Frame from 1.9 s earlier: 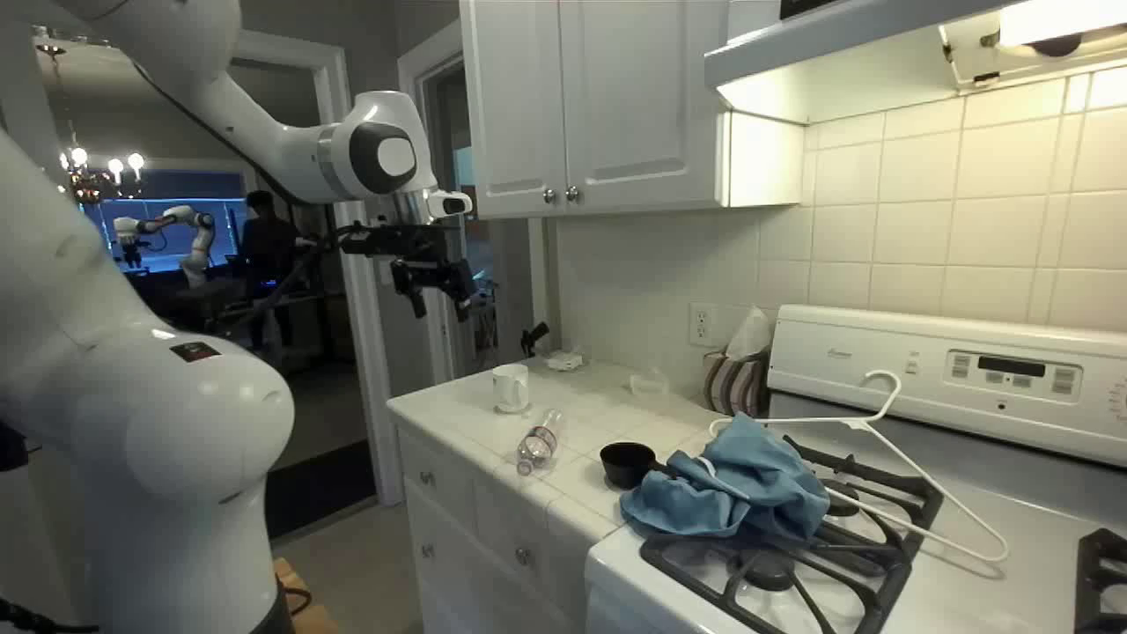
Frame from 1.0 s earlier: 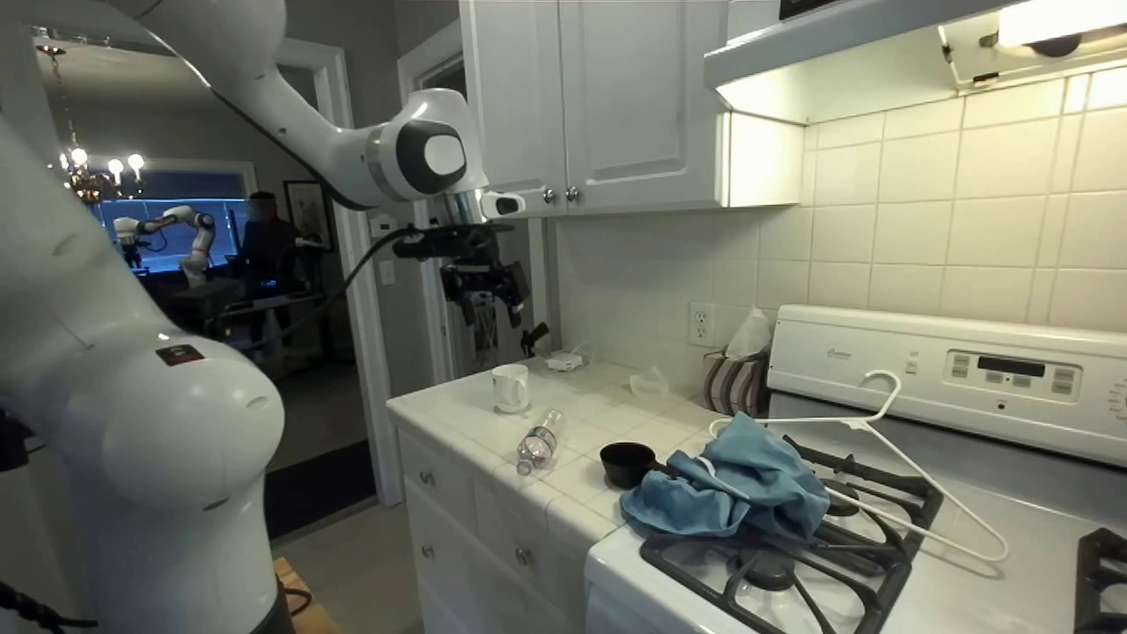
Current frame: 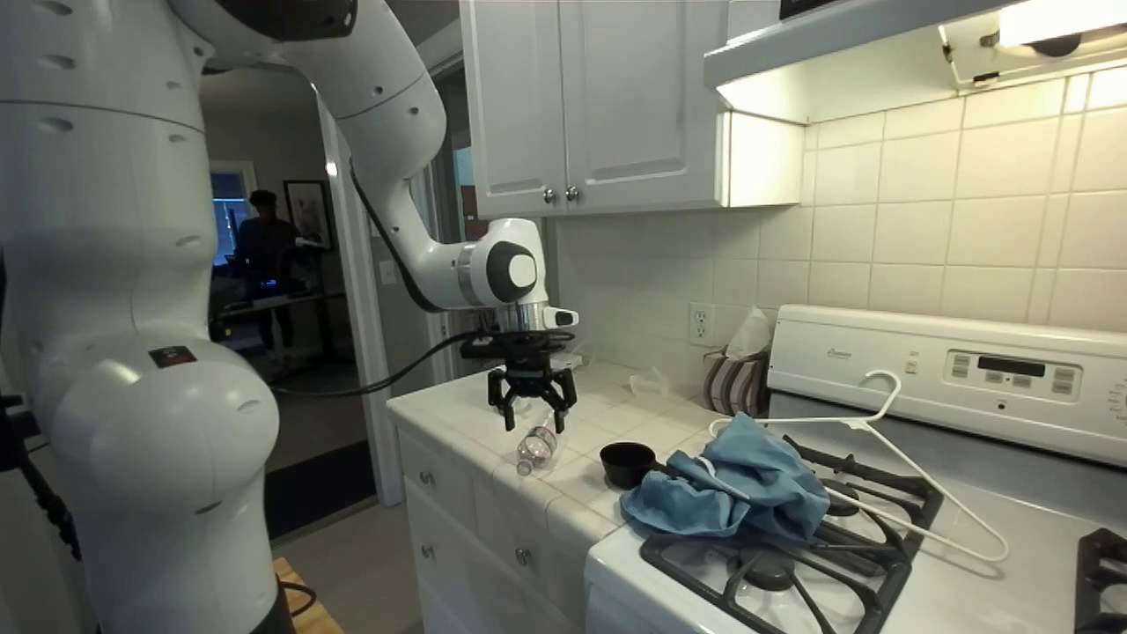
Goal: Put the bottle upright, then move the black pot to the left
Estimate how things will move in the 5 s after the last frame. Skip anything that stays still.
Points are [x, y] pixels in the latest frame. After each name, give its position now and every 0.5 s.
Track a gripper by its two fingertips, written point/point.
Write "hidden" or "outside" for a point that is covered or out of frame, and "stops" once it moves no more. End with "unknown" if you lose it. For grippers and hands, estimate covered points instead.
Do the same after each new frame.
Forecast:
clear plastic bottle: [539, 442] [539, 442] [539, 442] [539, 442] [535, 442] [531, 440] [521, 426] [523, 411] [529, 415] [537, 406] [555, 394]
gripper: [560, 430]/[515, 429] [558, 438]/[513, 436] [549, 471]/[501, 471] [547, 471]/[504, 475] [534, 475]/[516, 476] [533, 476]/[517, 478] [520, 440]/[501, 443] [518, 402]/[497, 405] [532, 402]/[510, 402] [542, 391]/[521, 392] [562, 356]/[542, 358]

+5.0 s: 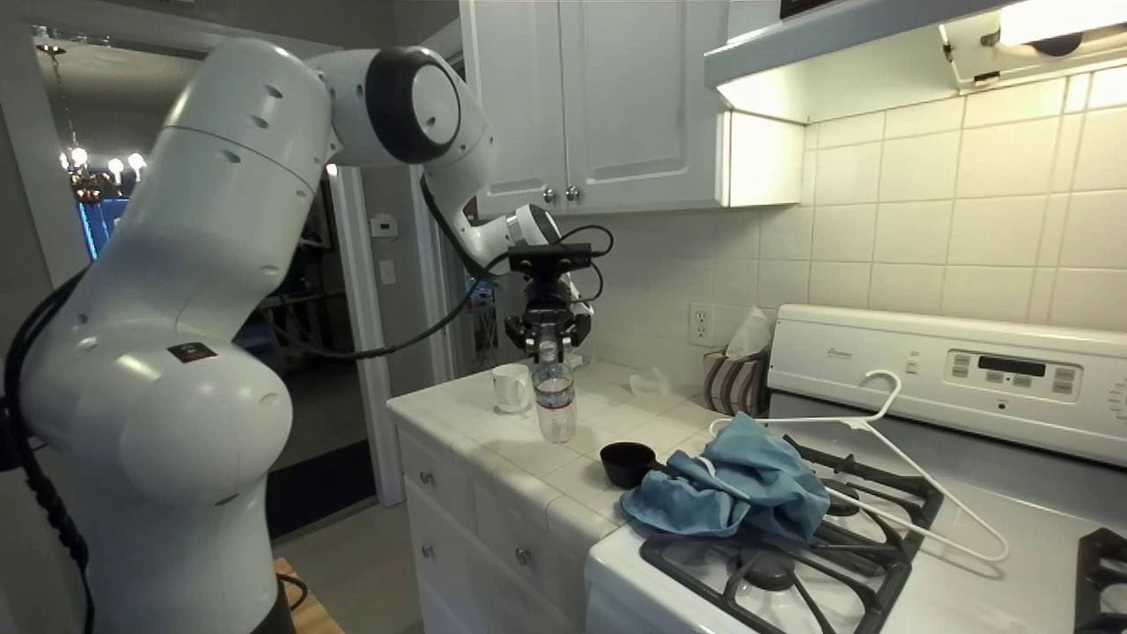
clear plastic bottle: [555, 394] [555, 402] [559, 410] [566, 417] [569, 423] [571, 426] [572, 429] [575, 432] stops
gripper: [562, 356]/[542, 358] [561, 358]/[542, 361] [571, 376]/[553, 378] [578, 378]/[560, 379] [581, 372]/[563, 374] [578, 375]/[561, 377] [579, 379]/[561, 380] [591, 373]/[551, 376] [589, 346]/[538, 354] [560, 317]/[510, 326] [577, 302]/[528, 314]

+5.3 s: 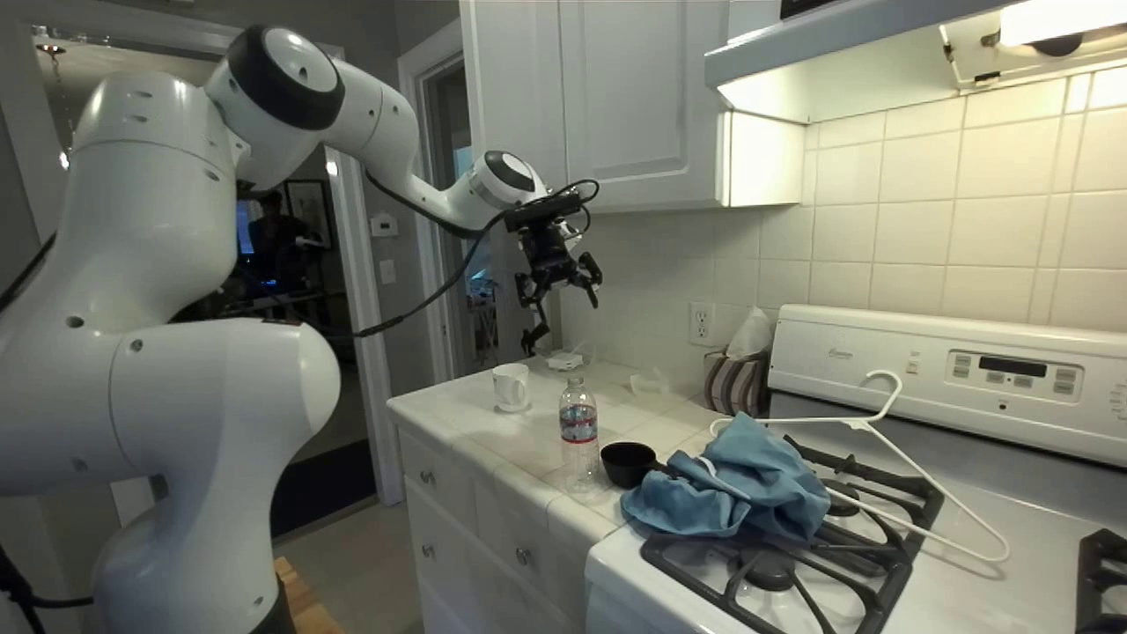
gripper: [595, 303]/[549, 319] [609, 321]/[565, 343] [625, 349]/[579, 367] [639, 341]/[596, 353] [645, 372]/[602, 369] [646, 373]/[603, 369] [656, 389]/[615, 376] [677, 422]/[639, 405] [671, 443]/[640, 427] [658, 457]/[635, 443] [649, 463]/[635, 453]

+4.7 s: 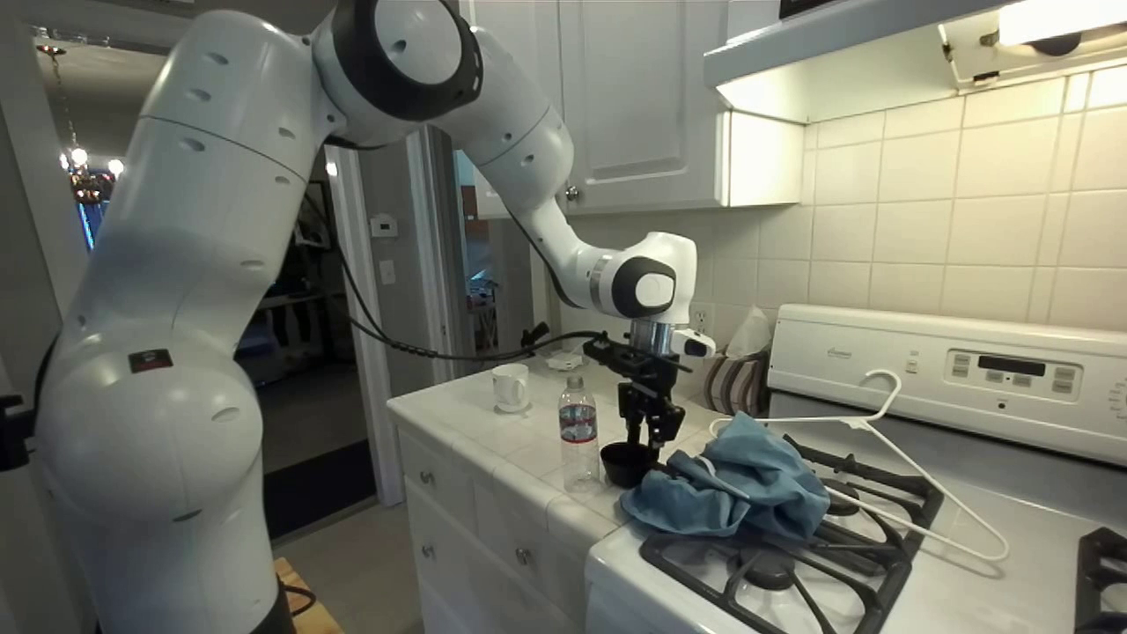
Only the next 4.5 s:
clear plastic bottle: [579, 435] [579, 435] [579, 435] [579, 435] [574, 437] [556, 443] [525, 572] hidden hidden hidden
small black pot: [632, 465] [632, 465] [632, 465] [631, 463] [624, 460] [616, 460] [616, 458] [615, 454] [599, 428] [599, 443]
gripper: [653, 460]/[635, 448] [644, 468]/[631, 458] [634, 473]/[621, 461] [630, 471]/[620, 463] [628, 473]/[621, 466] [626, 466]/[625, 465] [628, 463]/[627, 462] [629, 459]/[628, 458] [611, 425]/[609, 423] [614, 425]/[592, 415]

